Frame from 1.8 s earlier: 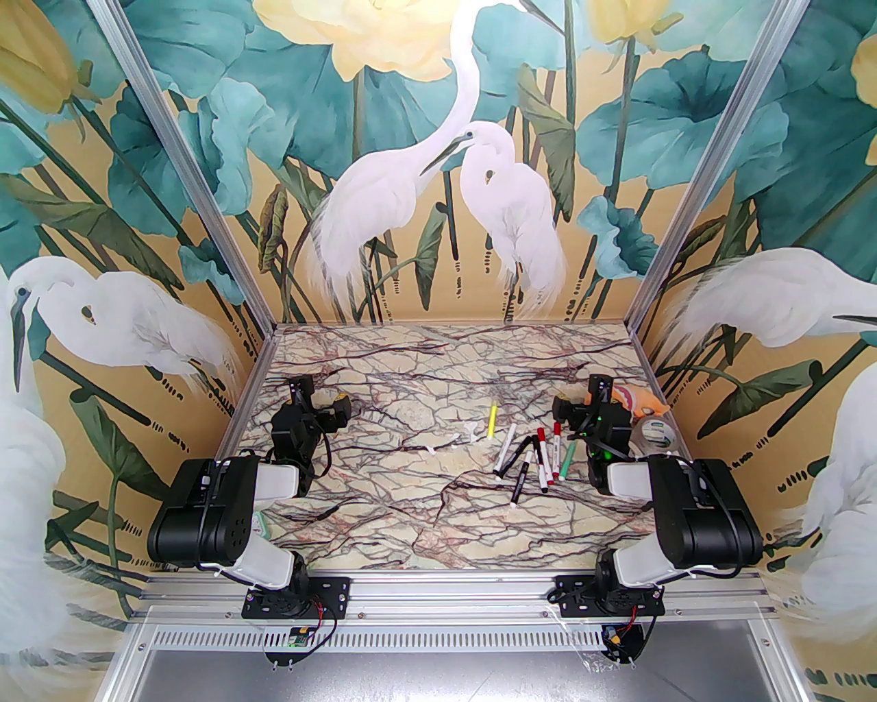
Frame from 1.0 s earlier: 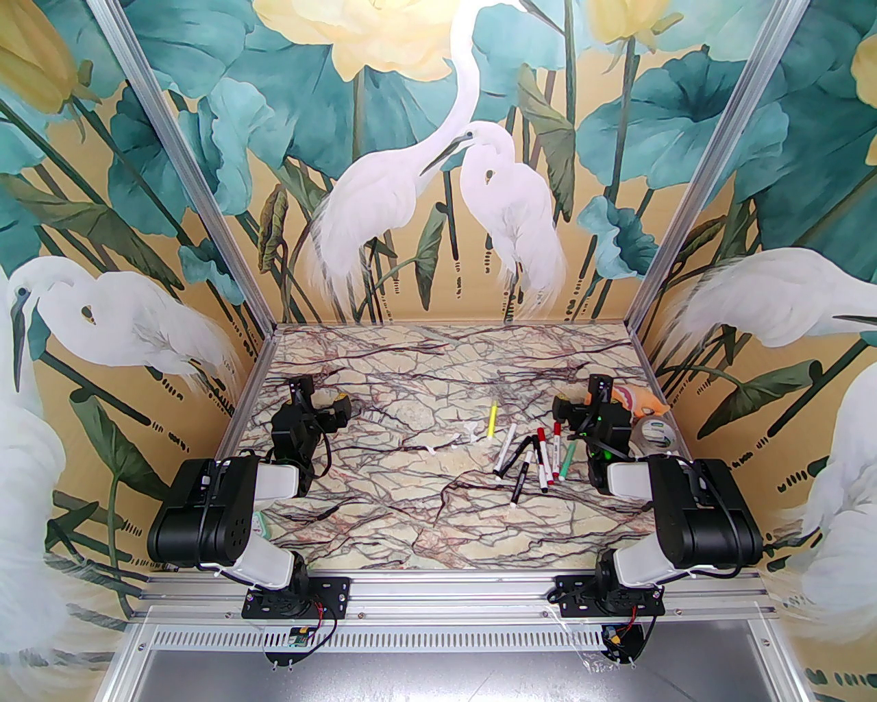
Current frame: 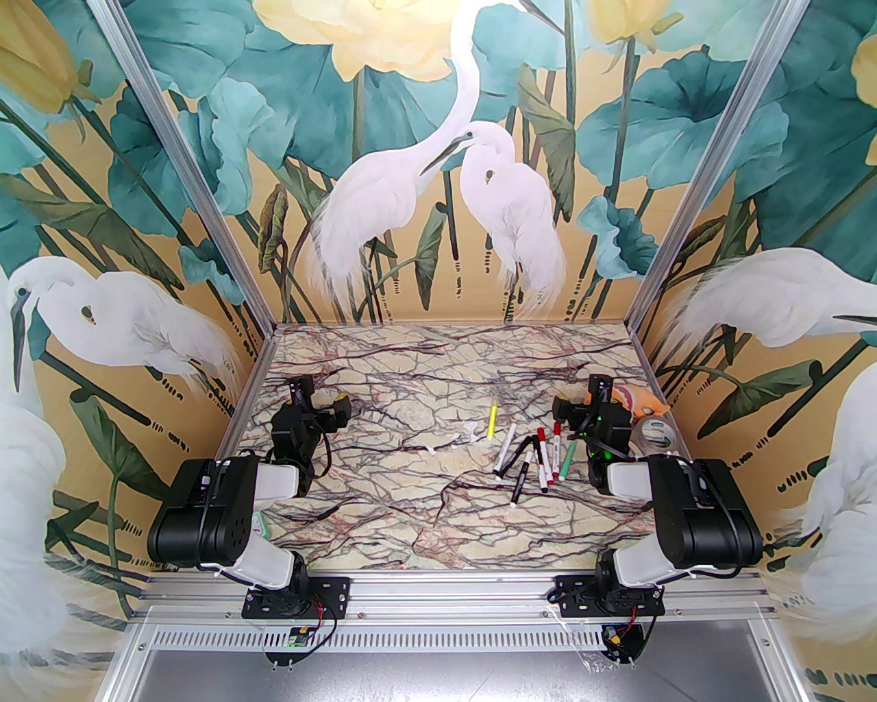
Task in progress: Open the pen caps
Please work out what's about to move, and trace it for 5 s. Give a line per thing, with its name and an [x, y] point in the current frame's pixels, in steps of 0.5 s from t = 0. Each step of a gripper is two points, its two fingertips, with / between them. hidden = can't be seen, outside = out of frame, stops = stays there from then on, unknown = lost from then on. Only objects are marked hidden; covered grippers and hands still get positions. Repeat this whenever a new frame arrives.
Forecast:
yellow highlighter: [492, 420] [492, 420] [492, 420] [492, 420] [492, 420] [492, 420] [492, 420] [492, 420] [491, 419] [484, 421] [461, 437]
left gripper: [343, 399]/[343, 413] [343, 398]/[343, 411] [340, 384]/[343, 400] [368, 383]/[371, 400] [433, 385]/[434, 401] [486, 389]/[488, 403] [485, 400]/[494, 408] [484, 411]/[501, 413] [486, 415]/[498, 416] [481, 418]/[489, 419] [457, 436]/[466, 437]
right gripper: [560, 399]/[559, 414] [562, 396]/[559, 413] [571, 380]/[566, 399] [577, 367]/[571, 386] [574, 387]/[568, 406] [571, 406]/[565, 425] [566, 414]/[562, 431] [562, 421]/[558, 438] [561, 424]/[557, 441] [556, 426]/[551, 443] [528, 434]/[524, 452]

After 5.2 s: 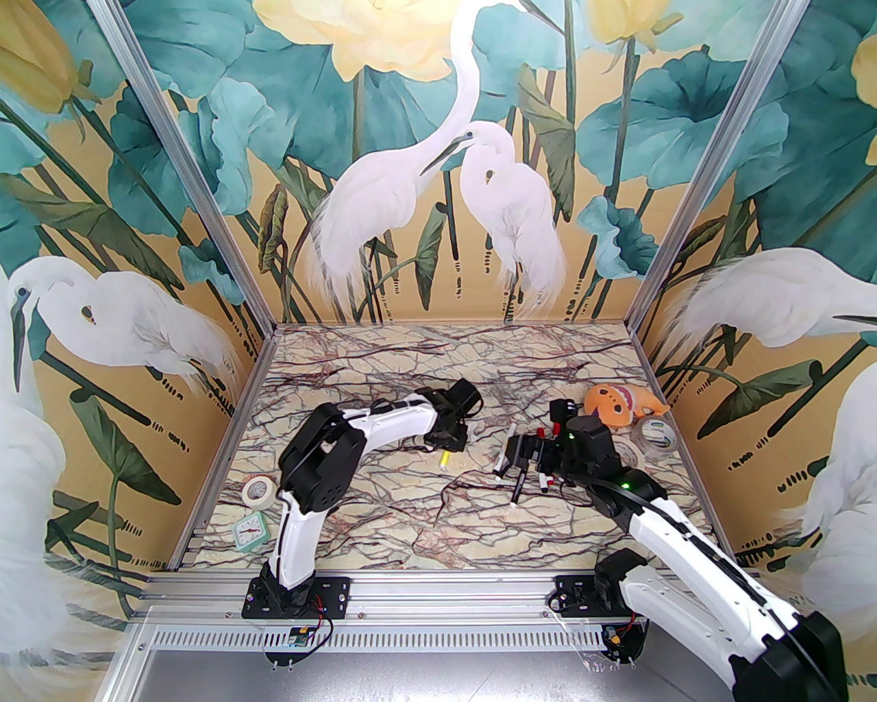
yellow highlighter: [448, 447] [444, 455] [454, 452] [462, 451] [465, 452] [465, 452] stops
left gripper: [444, 447]/[454, 448] [440, 455]/[449, 457] [449, 451]/[459, 454] [459, 447]/[467, 451] [462, 447]/[471, 451] [463, 445]/[471, 450] [462, 442]/[470, 447] [462, 438]/[469, 444] [460, 440]/[467, 445] stops
right gripper: [511, 439]/[508, 458] [496, 432]/[493, 450] [488, 424]/[484, 440] [484, 415]/[481, 431] [478, 414]/[478, 431] [475, 413]/[476, 431] stops

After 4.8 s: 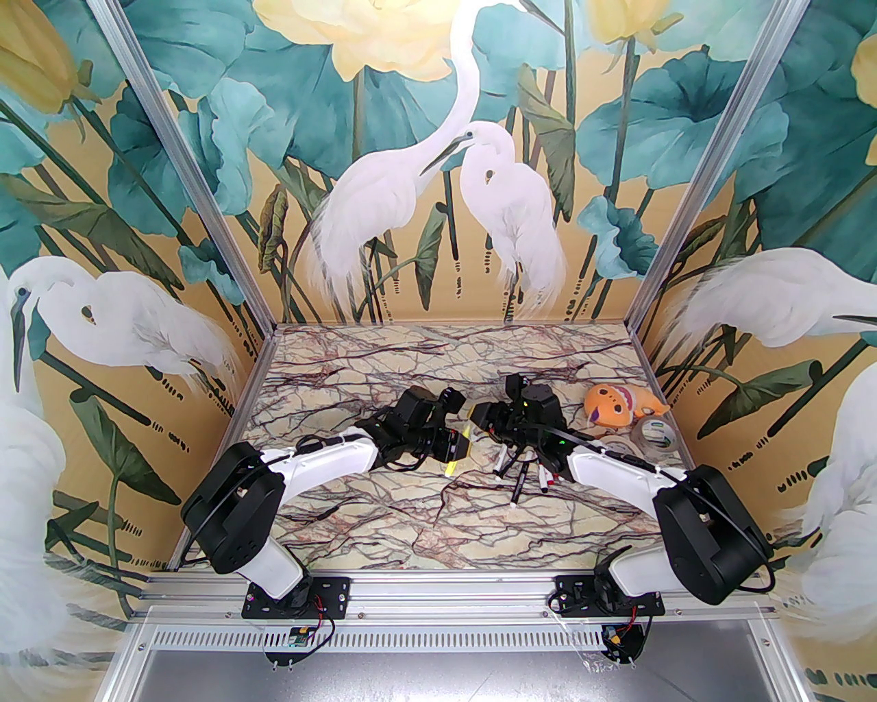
yellow highlighter: [458, 451] [459, 451] [457, 450] [454, 448] [445, 462] [403, 452] [394, 451] [386, 450] [381, 448] stops
clear highlighter cap: [469, 425] [470, 425] [469, 422] [467, 418] [482, 393] hidden hidden hidden hidden hidden hidden
left gripper: [458, 444]/[465, 450] [459, 444]/[466, 450] [458, 443]/[465, 449] [458, 441]/[465, 448] [448, 455]/[455, 462] [403, 446]/[410, 451] [394, 445]/[402, 449] [386, 443]/[393, 448] stops
right gripper: [474, 407]/[474, 425] [470, 412]/[470, 428] [467, 412]/[467, 425] [465, 411]/[466, 421] [481, 391]/[481, 399] [473, 422]/[473, 431] [468, 423]/[471, 430] [464, 424]/[470, 429] [461, 425]/[467, 431] [460, 425]/[463, 436] [459, 425]/[460, 441]

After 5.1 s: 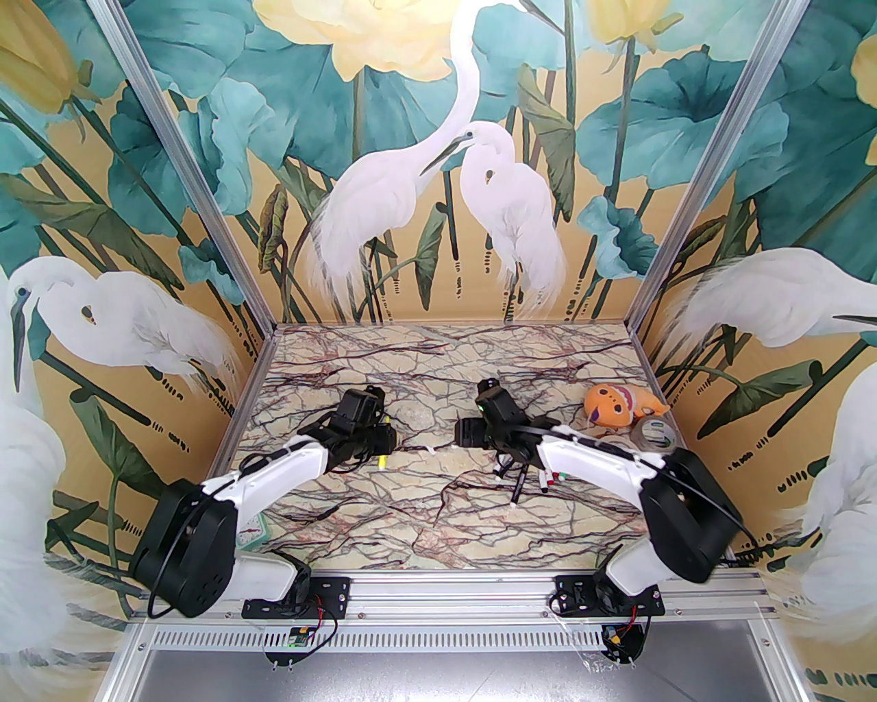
left gripper: [382, 437]/[391, 441] [376, 435]/[384, 437] [366, 435]/[374, 436] [362, 436]/[381, 437] [395, 429]/[406, 437] [427, 423]/[432, 437] [449, 427]/[455, 440] [470, 435]/[480, 445] [491, 444]/[505, 450] [497, 449]/[509, 453] [492, 452]/[500, 456]
right gripper: [459, 425]/[459, 441] [458, 434]/[458, 453] [463, 437]/[465, 458] [465, 438]/[467, 458] [476, 442]/[477, 464] [486, 446]/[488, 469] [495, 450]/[495, 473] [503, 454]/[503, 476] [511, 458]/[510, 480] stops

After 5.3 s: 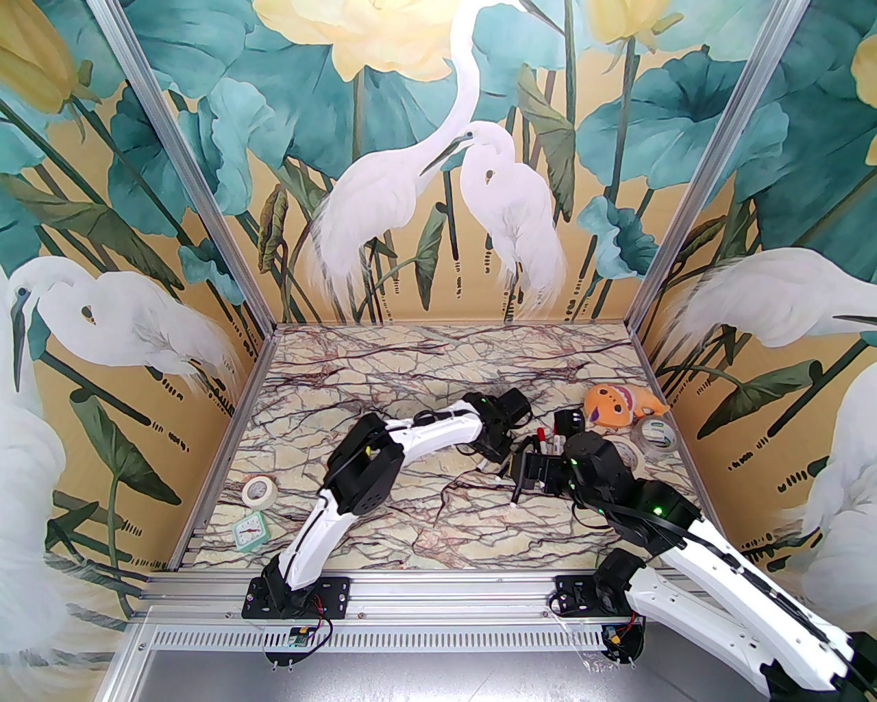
white pen: [492, 451] [476, 457] [462, 462] [463, 465] [465, 463] [465, 463] [465, 461] [466, 459] [463, 458] [454, 457] [446, 457]
left gripper: [486, 452]/[495, 458] [472, 460]/[478, 466] [458, 466]/[463, 473] [461, 467]/[466, 474] [462, 467]/[468, 473] [464, 467]/[469, 474] [466, 464]/[471, 471] [467, 461]/[473, 469] [465, 459]/[471, 467] [457, 459]/[463, 467] [449, 459]/[454, 466]
right gripper: [514, 458]/[513, 480] [500, 442]/[498, 463] [485, 426]/[482, 447] [466, 425]/[467, 442] [469, 432]/[470, 440] [469, 431]/[470, 439] [471, 427]/[472, 435] [473, 422]/[474, 431] [477, 419]/[478, 428] [484, 416]/[486, 425] [492, 414]/[493, 423]

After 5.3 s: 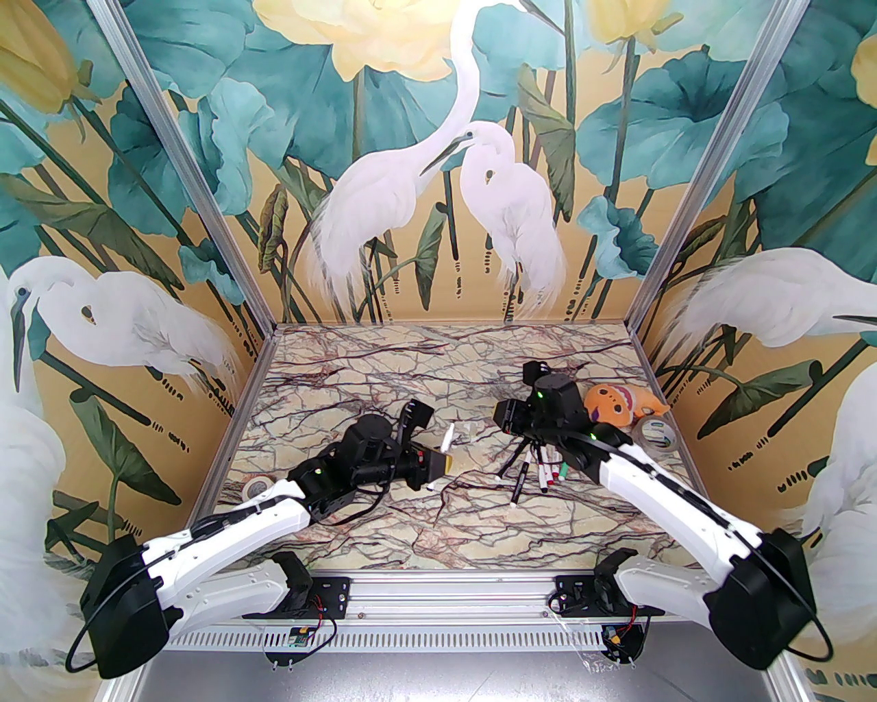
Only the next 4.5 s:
white pen: [441, 457] [427, 456] [419, 455] [419, 456] [420, 457] [420, 458] [421, 459] stops
white pen cap: hidden hidden hidden hidden [484, 434] [486, 434] [488, 437] [491, 443] [490, 451] [491, 463]
left gripper: [444, 459]/[449, 466] [430, 458]/[435, 465] [422, 458]/[428, 465] [422, 458]/[428, 465] [422, 460]/[428, 466] [423, 460]/[429, 467] [423, 462]/[429, 469] stops
right gripper: [496, 413]/[497, 421] [486, 414]/[489, 420] [480, 415]/[484, 421] [477, 424]/[482, 429] [477, 427]/[483, 432] [479, 427]/[484, 433] [481, 431]/[487, 436] [485, 438]/[491, 443] [485, 447]/[497, 450] [484, 453]/[504, 451]

